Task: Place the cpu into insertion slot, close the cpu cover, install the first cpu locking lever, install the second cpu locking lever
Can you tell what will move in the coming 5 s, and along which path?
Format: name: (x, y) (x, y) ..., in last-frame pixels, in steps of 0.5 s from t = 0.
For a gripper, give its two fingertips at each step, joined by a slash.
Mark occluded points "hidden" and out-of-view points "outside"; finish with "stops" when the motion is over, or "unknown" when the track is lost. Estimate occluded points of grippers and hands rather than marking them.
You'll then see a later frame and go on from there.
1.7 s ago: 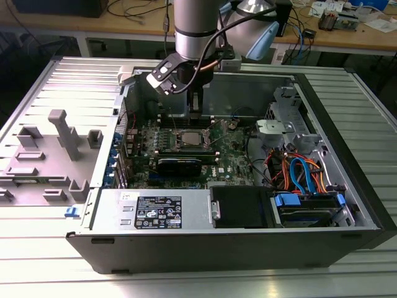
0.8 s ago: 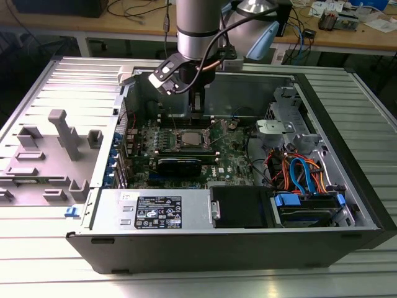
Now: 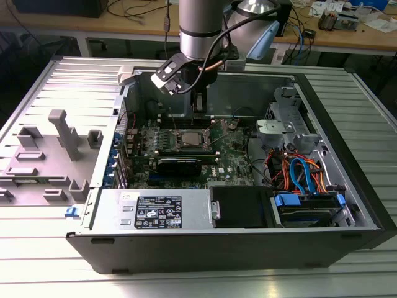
gripper: (197, 123)/(197, 123) (197, 123)/(197, 123) (198, 123)/(198, 122) (198, 123)/(198, 122) (203, 123)/(203, 122) (222, 122)/(222, 121) (228, 121)/(228, 121) (229, 121)/(228, 121) (231, 122)/(230, 121) (234, 125)/(233, 124) (232, 127)/(231, 127)

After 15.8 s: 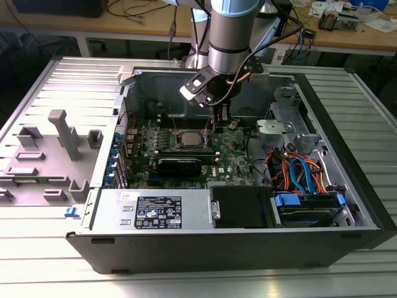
metal CPU socket cover: (209, 129) (209, 129) (208, 129) (208, 129) (208, 129) (208, 129) (207, 129) (205, 130) (200, 133) (196, 135) (192, 138)

